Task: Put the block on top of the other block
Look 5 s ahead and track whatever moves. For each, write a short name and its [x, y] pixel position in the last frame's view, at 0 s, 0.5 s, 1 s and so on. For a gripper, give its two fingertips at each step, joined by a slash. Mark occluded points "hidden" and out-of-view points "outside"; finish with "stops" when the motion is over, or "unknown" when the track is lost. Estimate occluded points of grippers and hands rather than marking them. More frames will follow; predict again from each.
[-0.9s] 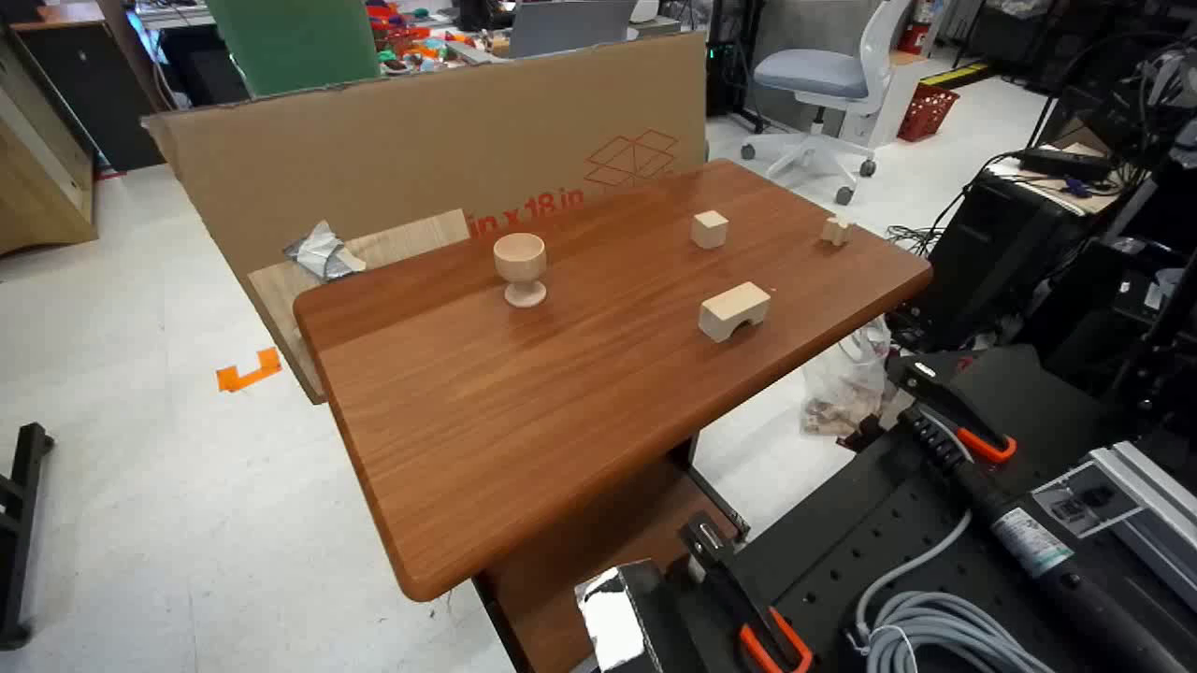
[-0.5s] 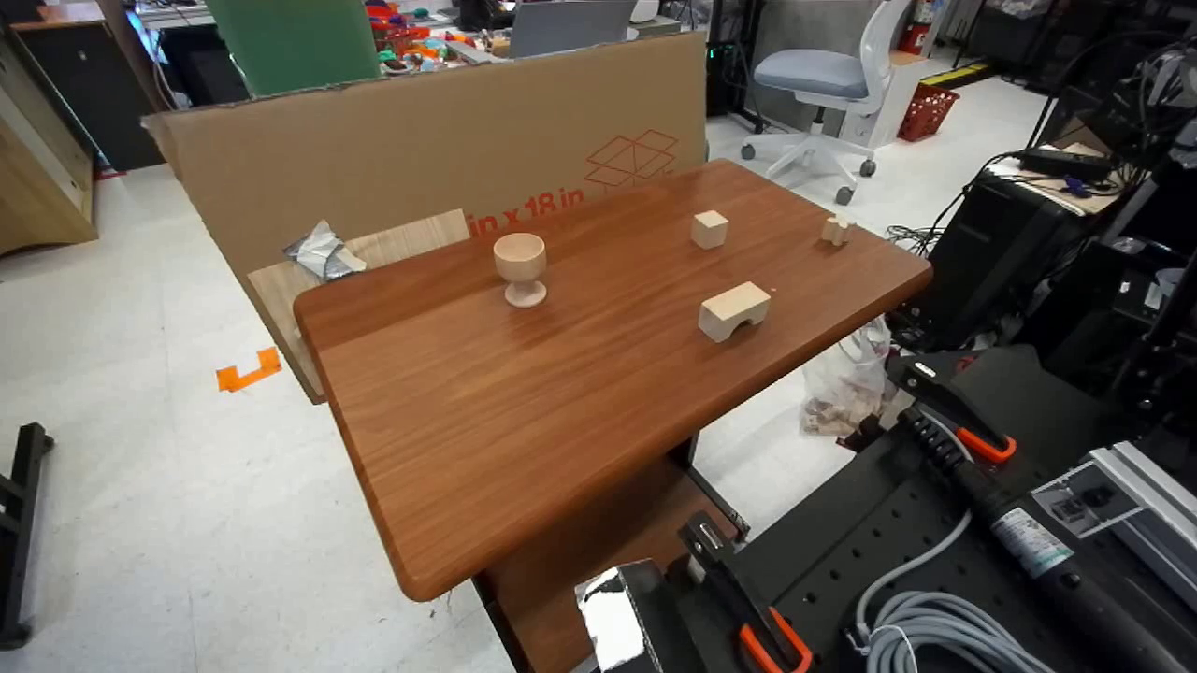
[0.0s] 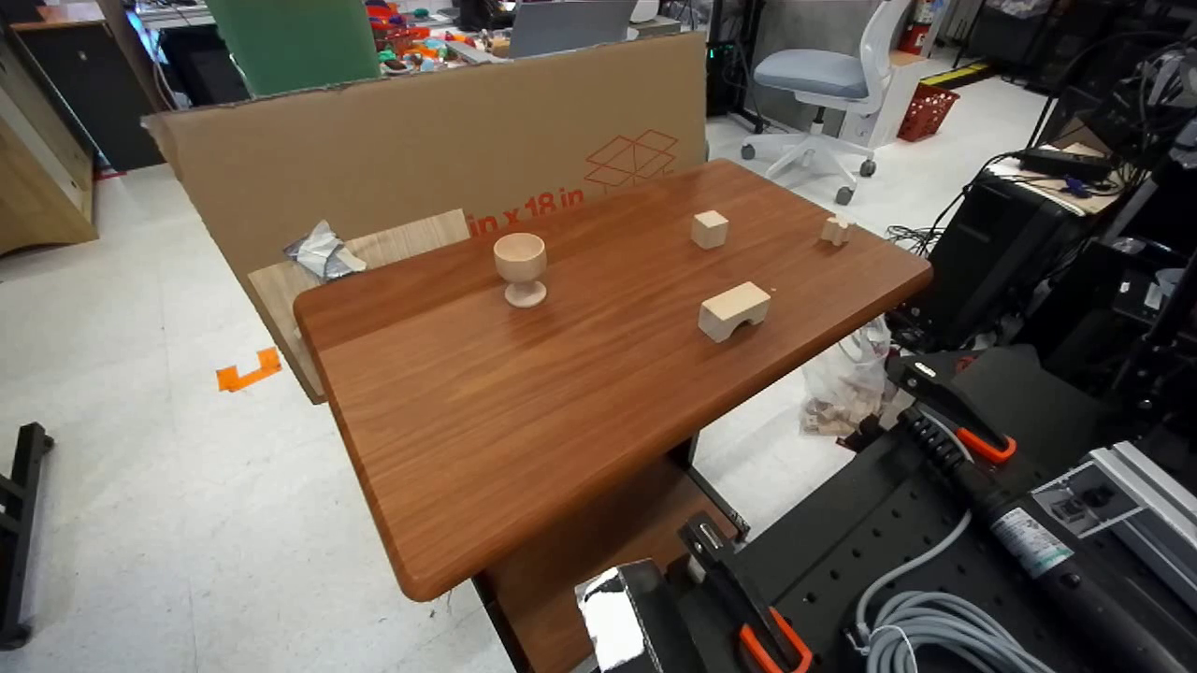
wooden cube block: [709, 230] [709, 230] [709, 230] [709, 230] [709, 230] [709, 230] [709, 230] [724, 226] [758, 217] [792, 225] [776, 267]
gripper: outside outside [965, 86]/[896, 81] [809, 172]/[743, 189] [764, 209]/[704, 227] [745, 211]/[687, 233] [732, 220]/[686, 236] [717, 225]/[696, 232] [760, 217]/[737, 225] [803, 215]/[778, 224] [785, 263]/[760, 272]

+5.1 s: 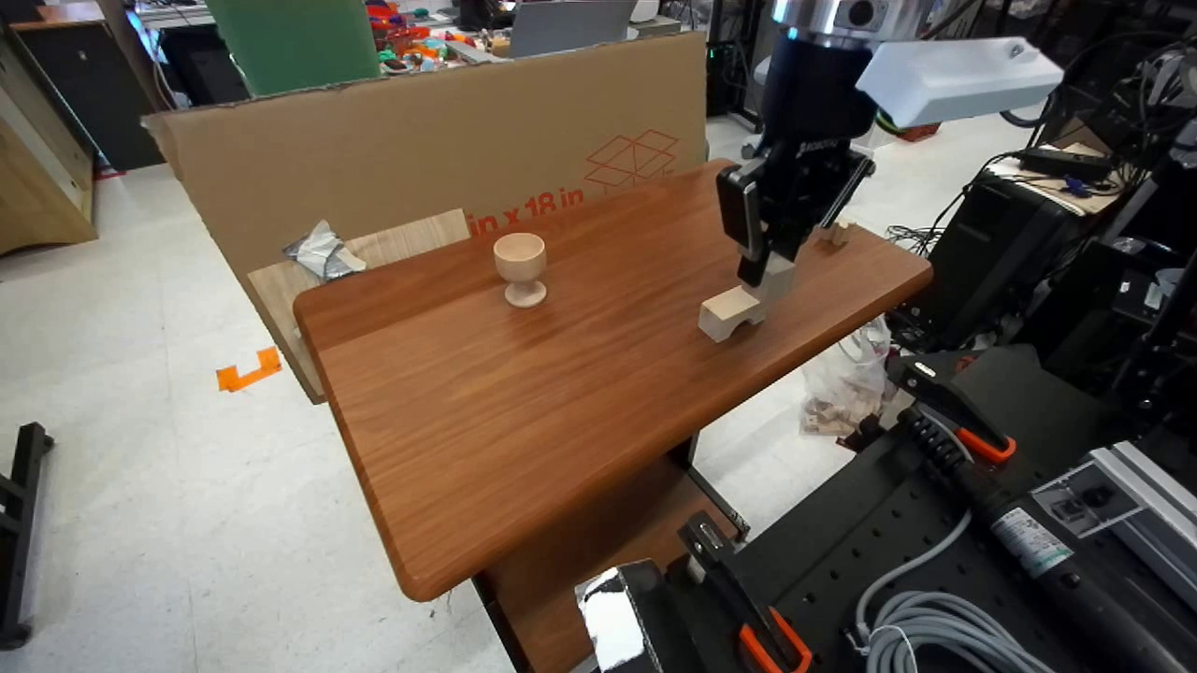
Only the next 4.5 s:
wooden cube block: [769, 280] [756, 288] [744, 296] [734, 289] [739, 275] [744, 275] stops
gripper: [776, 272]/[751, 282] [758, 291]/[734, 302] [750, 289]/[727, 300] [739, 281]/[715, 293] [743, 266]/[720, 278] [750, 266]/[727, 277] [750, 268]/[726, 279] [751, 277]/[726, 288] [752, 238]/[688, 261] [815, 134]/[724, 152]

